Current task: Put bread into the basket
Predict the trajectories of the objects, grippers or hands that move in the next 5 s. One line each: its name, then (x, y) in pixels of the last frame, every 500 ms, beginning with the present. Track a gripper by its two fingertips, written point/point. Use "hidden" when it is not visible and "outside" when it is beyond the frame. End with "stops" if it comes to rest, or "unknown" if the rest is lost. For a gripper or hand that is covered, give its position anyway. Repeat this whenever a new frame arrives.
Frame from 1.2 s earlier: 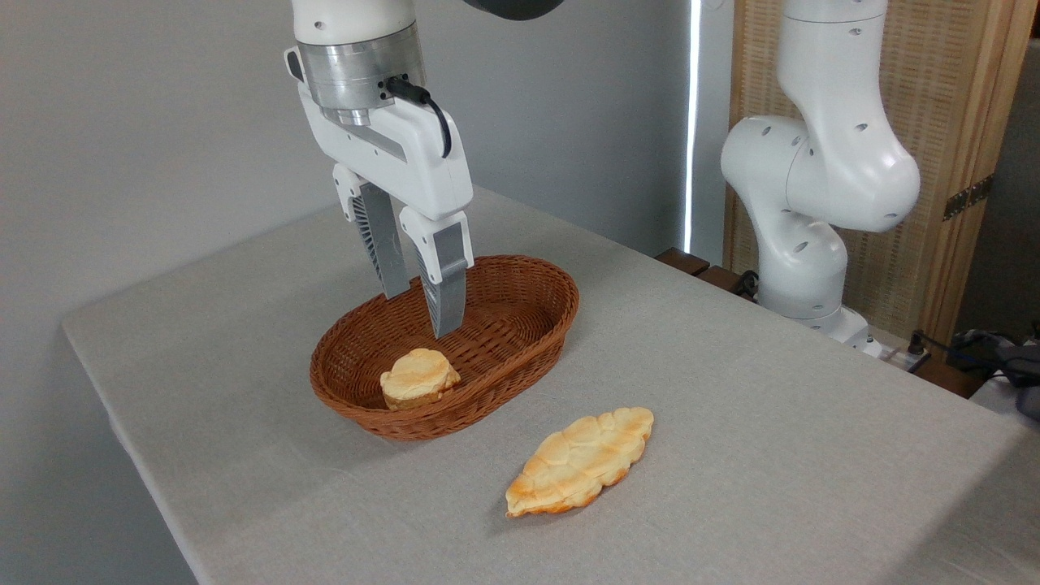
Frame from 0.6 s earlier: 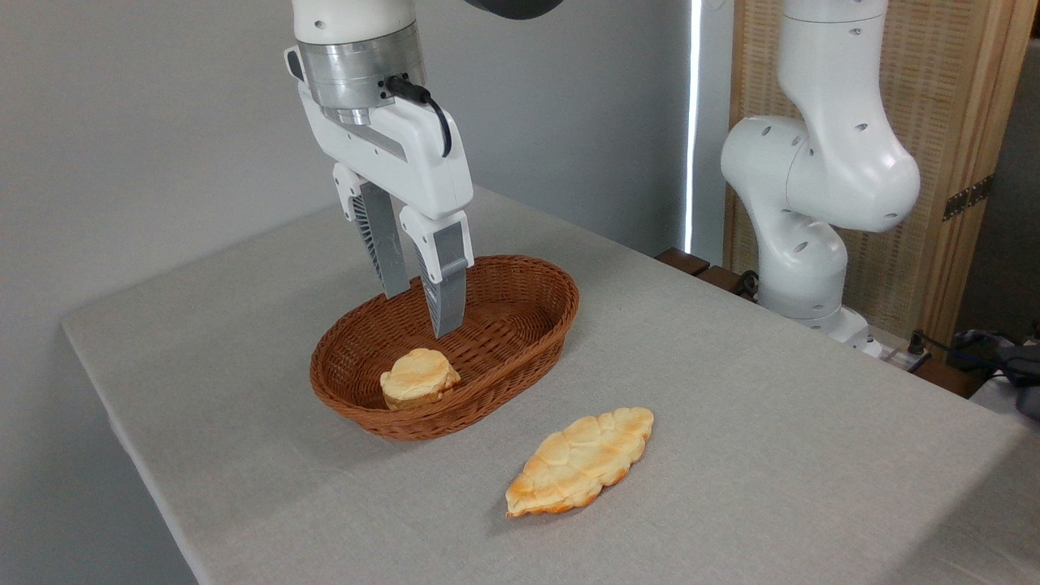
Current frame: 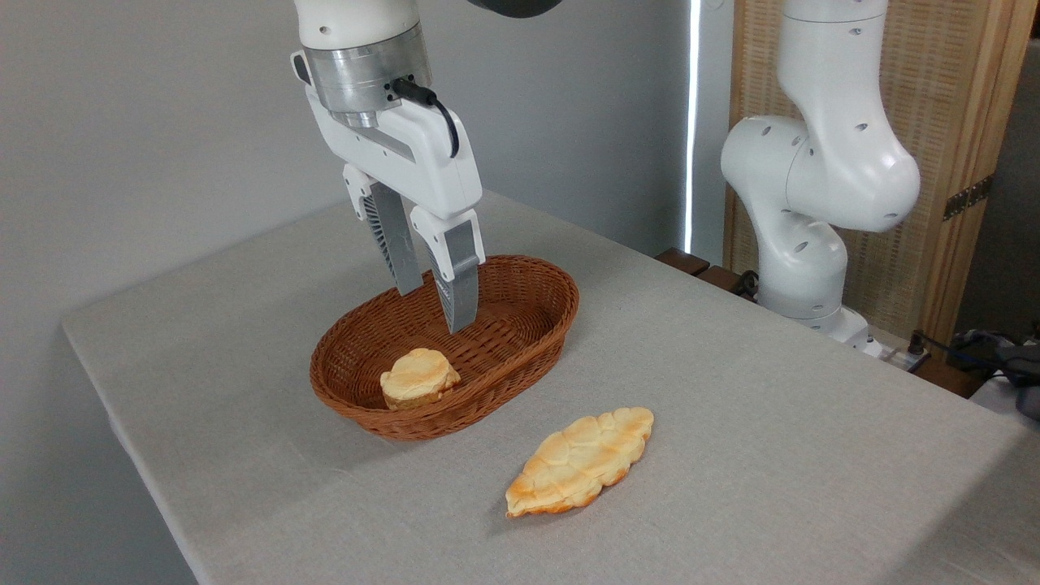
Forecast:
long leaf-shaped bread: (580, 462) (580, 462) (580, 462) (580, 462) (579, 462) (580, 462) (579, 462) (580, 463) (572, 464) (534, 451) (453, 358)
robot gripper: (409, 291)/(460, 328) (448, 322)/(497, 362) (508, 382)/(560, 422) (562, 436)/(615, 477) (552, 435)/(608, 477) (548, 439)/(603, 482) (549, 450)/(602, 492) (552, 456)/(597, 493) (546, 455)/(584, 488) (507, 434)/(548, 472) (430, 345)/(463, 379)

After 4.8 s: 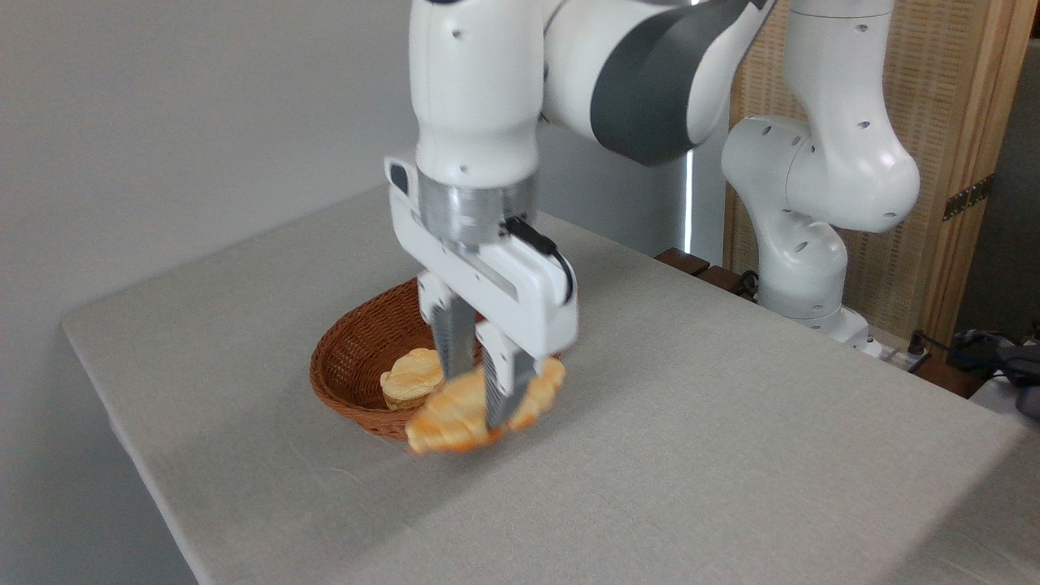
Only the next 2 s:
long leaf-shaped bread: (484, 405) (421, 312) (426, 323) (398, 336) (395, 340)
robot gripper: (458, 387)/(499, 426) (401, 302)/(427, 333) (401, 305)/(434, 340) (404, 309)/(444, 349) (406, 315)/(453, 356)

